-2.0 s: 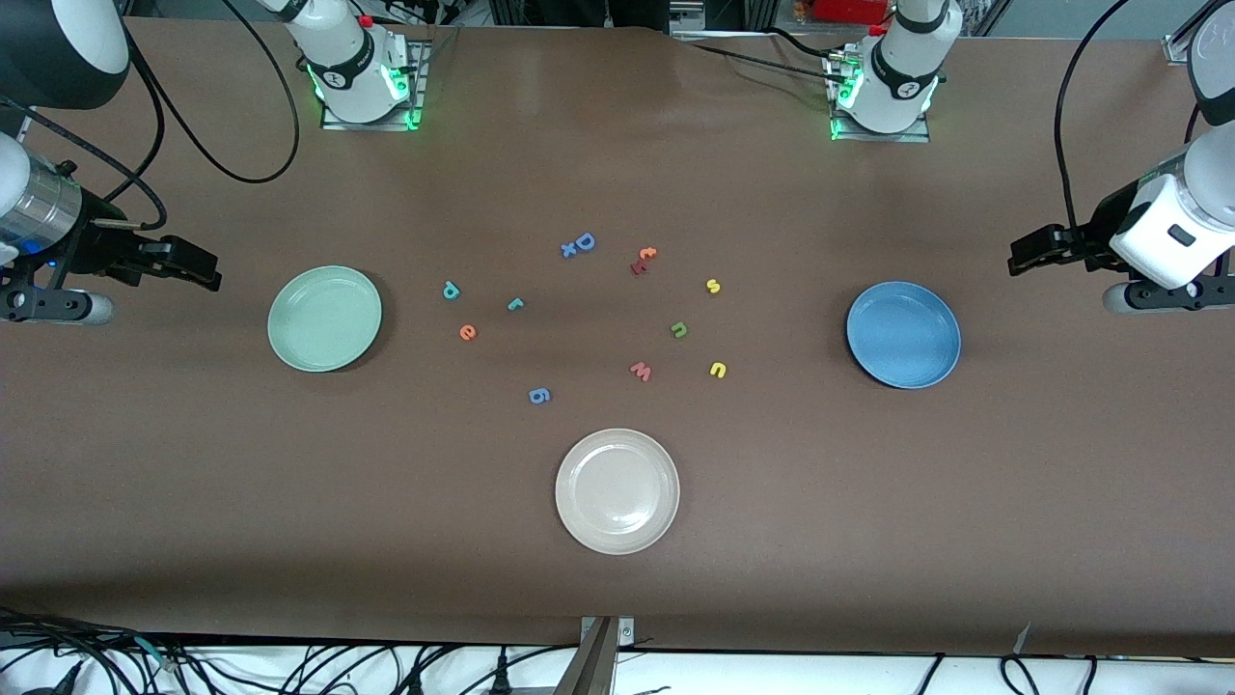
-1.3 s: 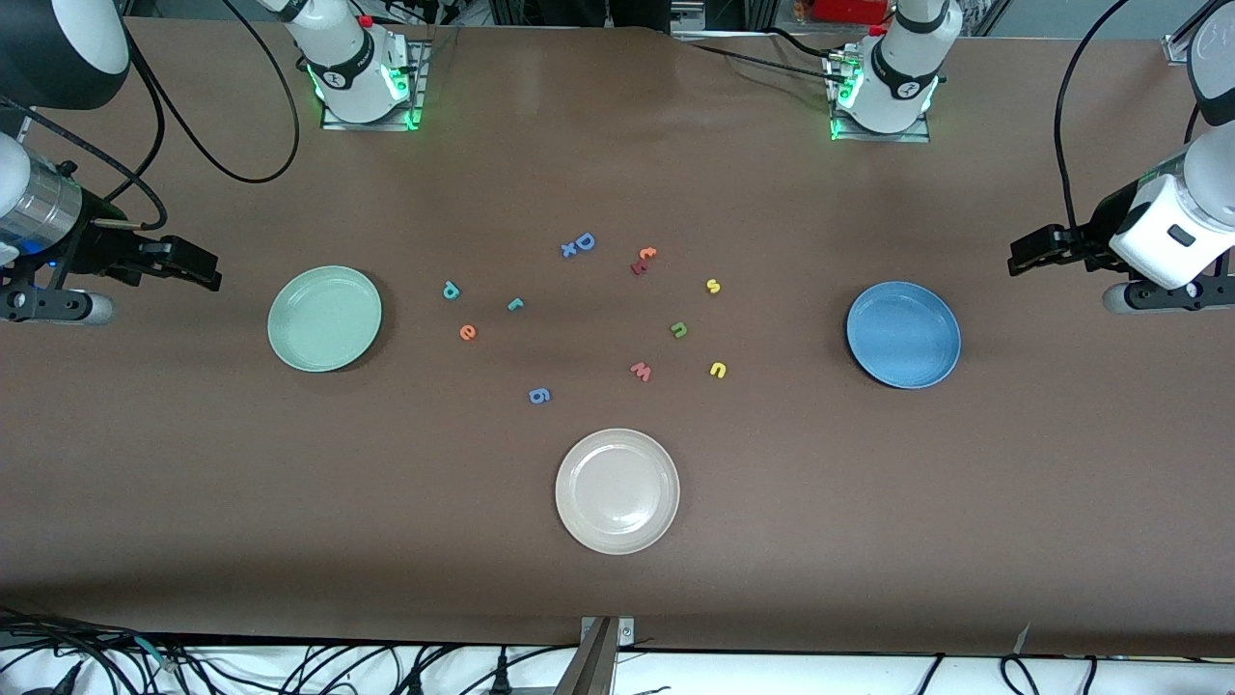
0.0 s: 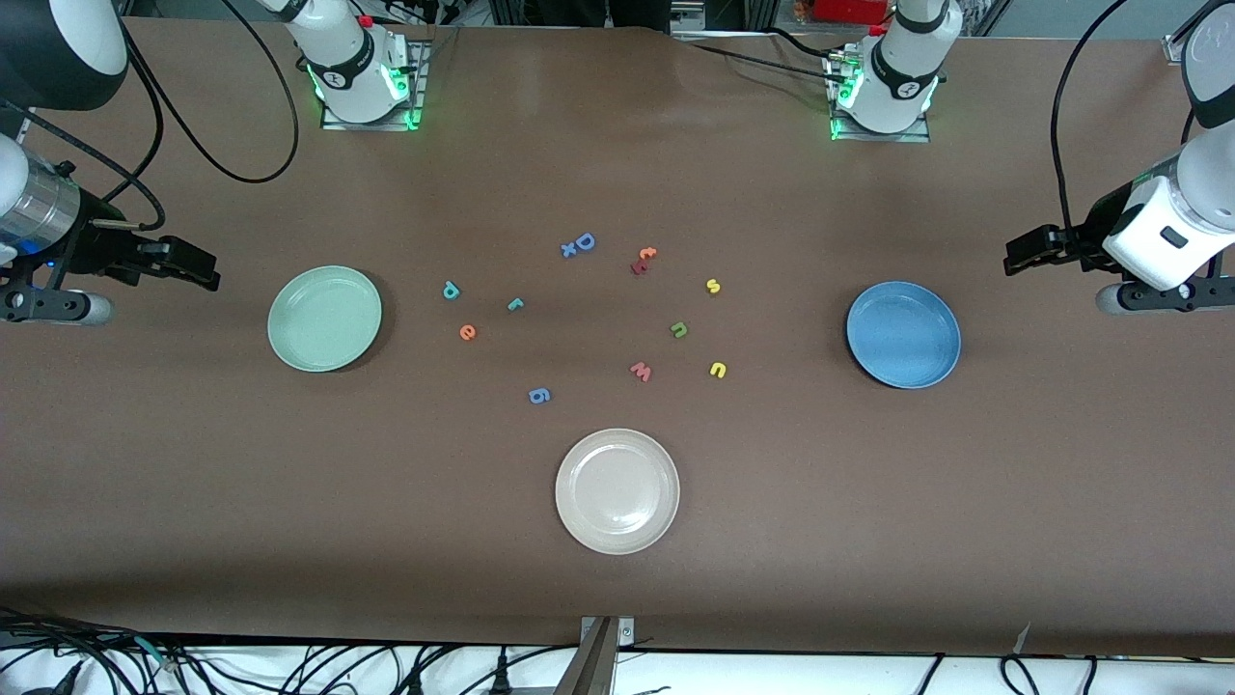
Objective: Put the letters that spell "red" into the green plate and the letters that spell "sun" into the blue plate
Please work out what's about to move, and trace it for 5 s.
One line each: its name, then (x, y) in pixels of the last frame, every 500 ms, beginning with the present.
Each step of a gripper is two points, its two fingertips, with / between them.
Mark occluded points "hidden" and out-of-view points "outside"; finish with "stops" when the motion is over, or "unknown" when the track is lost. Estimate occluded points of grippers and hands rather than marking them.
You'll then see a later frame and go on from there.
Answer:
robot's right gripper: (141, 279)/(213, 284) (141, 279)/(213, 284) (140, 279)/(212, 284) (139, 279)/(211, 284) (138, 279)/(210, 284) (134, 279)/(206, 284) (134, 279)/(206, 284) (134, 279)/(206, 284) (131, 280)/(202, 286) (148, 282)/(217, 289) (248, 307)/(311, 317)

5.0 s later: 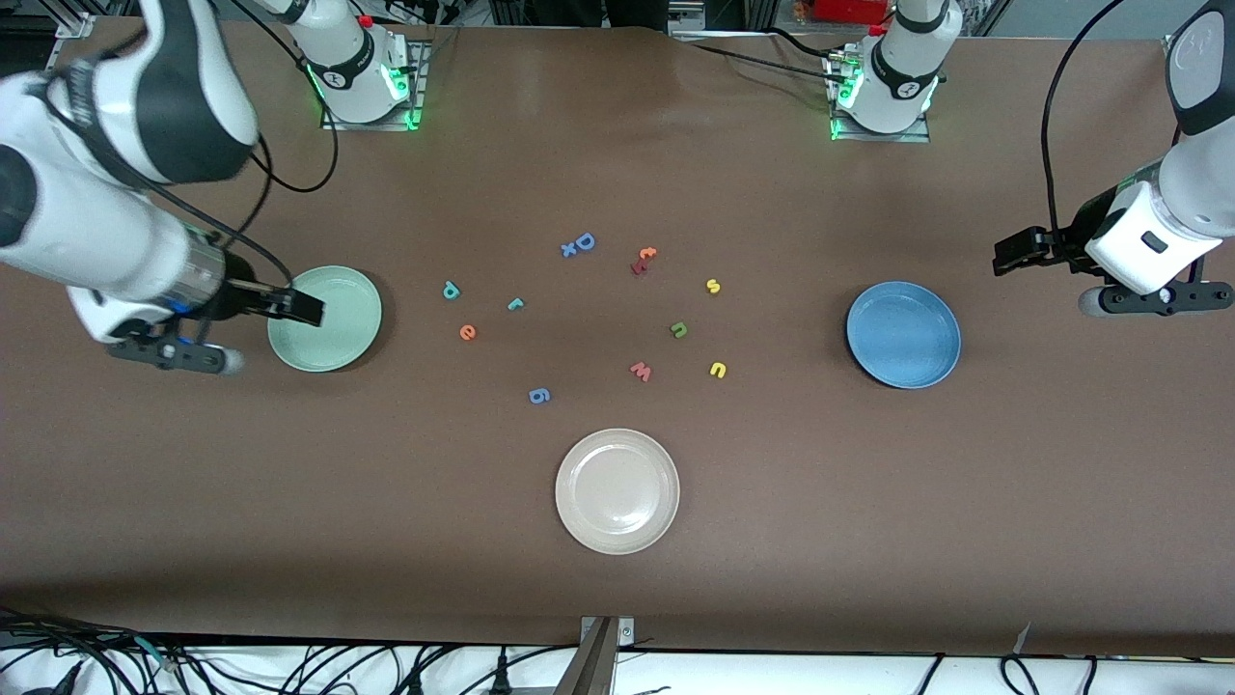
teal letter d: (452, 291) (452, 291) (452, 291) (452, 291) (452, 291) (452, 291) (452, 291) (448, 291) (412, 291) hidden hidden
robot's left gripper: (997, 267)/(1068, 265) (997, 267)/(1068, 265) (1000, 268)/(1070, 265) (1015, 281)/(1082, 274) (943, 308)/(1005, 306) (831, 372)/(887, 378) (754, 379)/(806, 389) (709, 376)/(757, 394) (704, 378)/(750, 399) (700, 370)/(745, 391) (697, 366)/(743, 385)
robot's right gripper: (252, 308)/(315, 318) (347, 320)/(403, 335) (407, 296)/(456, 313) (421, 285)/(465, 302) (426, 277)/(467, 293) (435, 285)/(467, 297) (437, 283)/(467, 294) (447, 287)/(461, 292) (424, 287)/(439, 293) (320, 293)/(336, 298) (293, 306)/(308, 309)

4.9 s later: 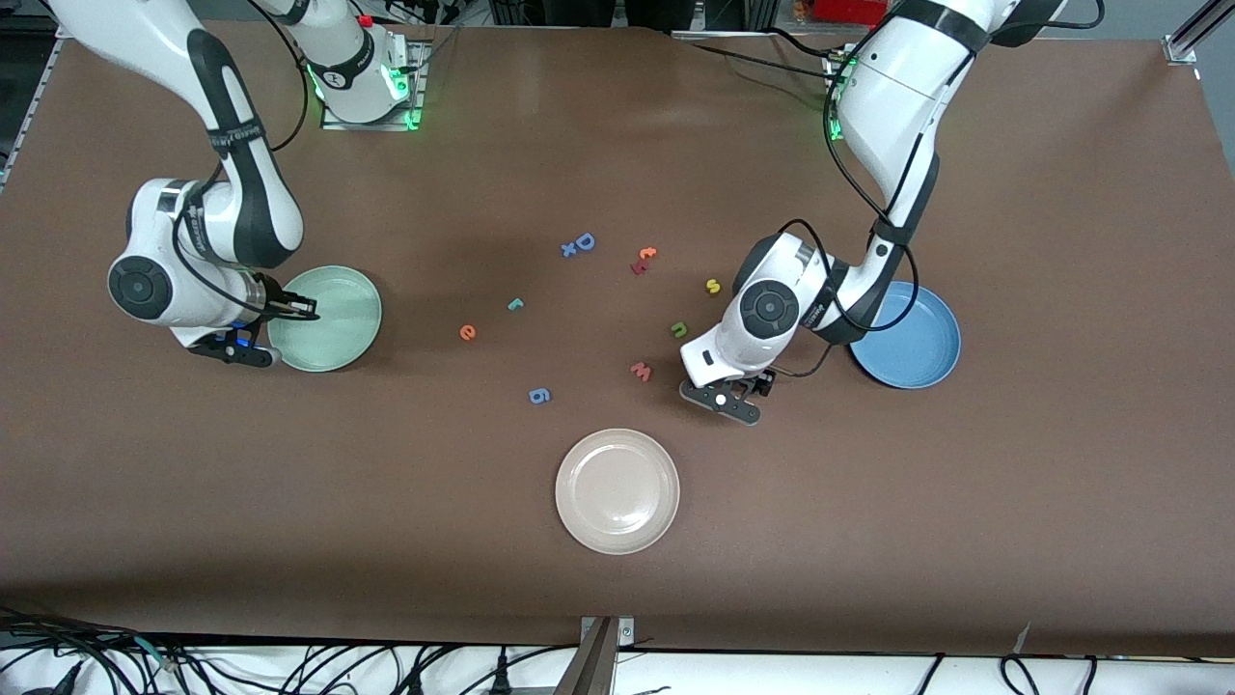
robot's left gripper: (697, 369)/(743, 388) (702, 364)/(741, 380) (706, 366)/(736, 377) (705, 365)/(729, 374) (711, 368)/(724, 372) (730, 364)/(743, 368) (826, 332)/(841, 336) (866, 321)/(881, 323) (884, 312)/(898, 314) (887, 312)/(917, 315) (834, 304)/(884, 311)
robot's right gripper: (293, 301)/(309, 305) (291, 312)/(306, 314) (277, 311)/(316, 317) (330, 311)/(378, 323) (399, 313)/(443, 335) (442, 322)/(482, 346) (445, 316)/(482, 341) (457, 324)/(477, 337) (461, 325)/(472, 333) (394, 308)/(407, 315) (323, 299)/(337, 303)

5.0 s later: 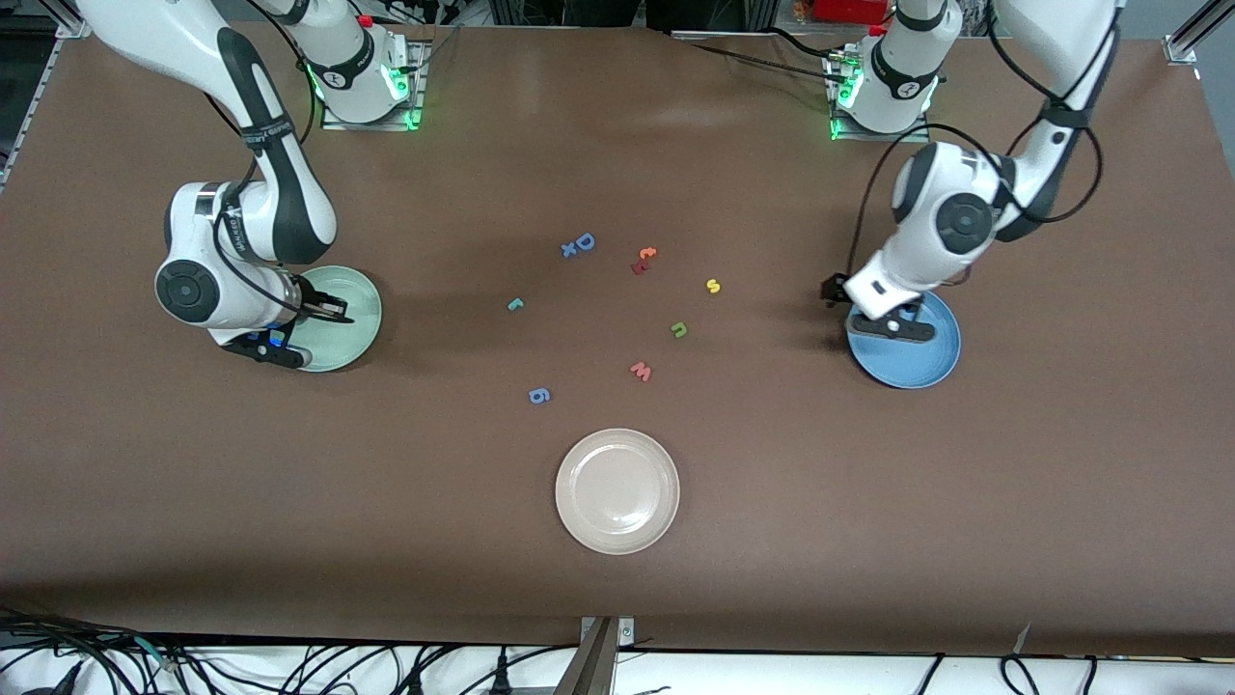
robot's left gripper: (830, 303)/(880, 310) (745, 291)/(794, 290) (706, 304)/(749, 285) (690, 302)/(728, 277) (678, 293)/(716, 269) (680, 292)/(718, 268) stops
robot's right gripper: (321, 299)/(336, 303) (322, 300)/(337, 303) (320, 300)/(361, 311) (394, 290)/(440, 305) (468, 286)/(510, 308) (492, 293)/(532, 312) (500, 298)/(525, 310) (507, 302)/(518, 307) (507, 303)/(515, 307) (447, 298)/(456, 303) (327, 291)/(337, 294)

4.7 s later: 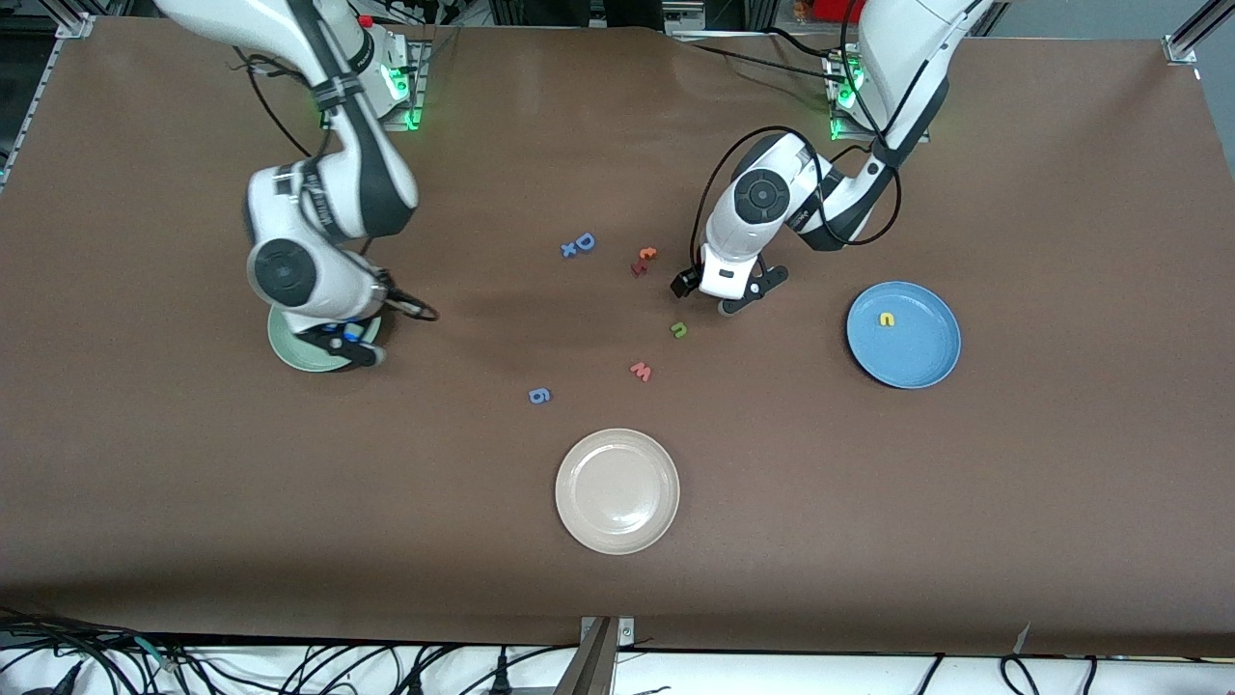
robot's left gripper: (684, 290)/(722, 266) (691, 291)/(729, 267) (695, 303)/(732, 279) (698, 302)/(727, 283) (698, 300)/(722, 283) (700, 298)/(720, 285) (702, 295)/(718, 285) (703, 294)/(716, 286) (705, 293)/(714, 286) (725, 315)/(736, 308) (806, 333)/(820, 329)
robot's right gripper: (394, 297)/(404, 301) (302, 287)/(312, 289) (304, 284)/(313, 286) (290, 293)/(319, 297) (241, 302)/(298, 309) (192, 290)/(259, 295) (162, 279)/(234, 285) (152, 281)/(220, 286) (118, 270)/(189, 272) stops

